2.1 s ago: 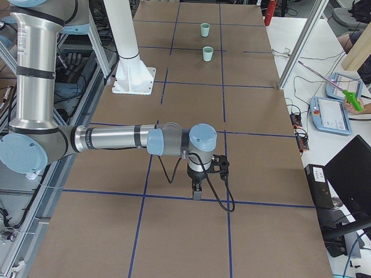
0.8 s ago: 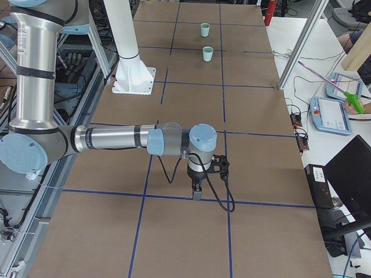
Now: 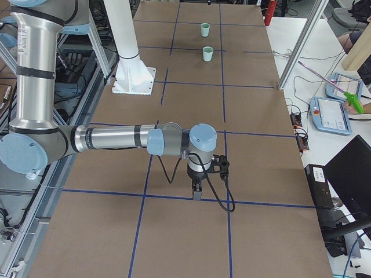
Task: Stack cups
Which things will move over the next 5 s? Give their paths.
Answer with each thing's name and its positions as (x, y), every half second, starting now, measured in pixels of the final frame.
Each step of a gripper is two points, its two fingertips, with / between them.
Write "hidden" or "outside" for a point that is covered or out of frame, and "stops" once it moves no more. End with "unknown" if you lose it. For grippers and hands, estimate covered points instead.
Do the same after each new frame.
mint green cup: (205, 30) (205, 30) (205, 30) (205, 30) (205, 30) (205, 30) (206, 32) (209, 35) (210, 38) (209, 42) (209, 43)
robot's left gripper: (209, 4)/(208, 9) (206, 15)/(206, 19) (204, 20)/(204, 25) (204, 23)/(203, 28) (204, 24)/(204, 29) (203, 28)/(203, 29) (206, 24)/(206, 24) (209, 25)/(209, 25) (206, 38)/(206, 39) (204, 42)/(204, 42) (205, 42)/(205, 42)

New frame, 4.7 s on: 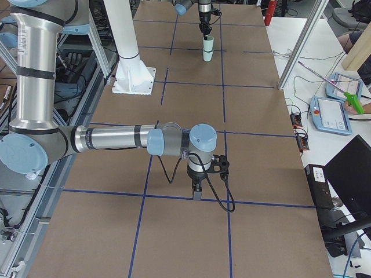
mint green cup: (208, 43) (209, 43) (209, 48) (208, 52) stops
robot's left gripper: (204, 42)/(205, 42) (205, 42)/(205, 42) (205, 41)/(206, 42) (203, 36)/(209, 39) (207, 20)/(209, 25) (204, 1)/(204, 6) outside stops

